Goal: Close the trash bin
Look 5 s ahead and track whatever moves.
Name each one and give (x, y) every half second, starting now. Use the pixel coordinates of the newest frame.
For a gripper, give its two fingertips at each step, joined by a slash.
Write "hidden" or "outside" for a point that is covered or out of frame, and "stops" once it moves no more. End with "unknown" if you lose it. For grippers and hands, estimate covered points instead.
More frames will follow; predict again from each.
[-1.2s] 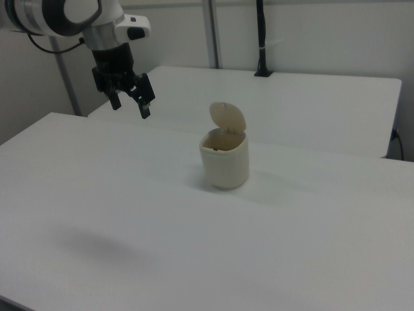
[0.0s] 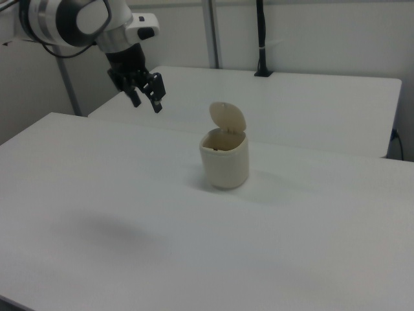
cream trash bin lid: (228, 117) (228, 117) (228, 117) (228, 117) (227, 118) (227, 118) (226, 124) (225, 130) (224, 137) stops
gripper: (159, 110)/(139, 105) (182, 95)/(181, 95) (207, 86)/(207, 85) (219, 89)/(218, 88) (226, 95)/(226, 95) (229, 101)/(229, 100) (227, 114)/(227, 113) (223, 128)/(223, 128) (221, 138)/(220, 138) (220, 145)/(220, 145) (222, 145)/(222, 145)

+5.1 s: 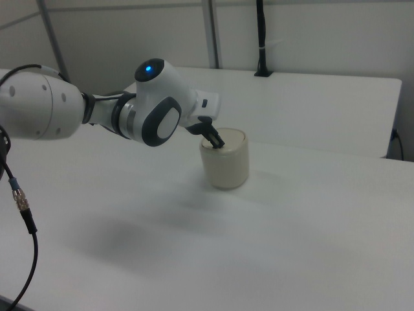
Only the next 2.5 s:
gripper: (222, 145)/(222, 145) (223, 145)/(223, 144) (219, 135)/(219, 135) (199, 121)/(197, 119) (186, 125)/(173, 109) (169, 123)/(155, 105)

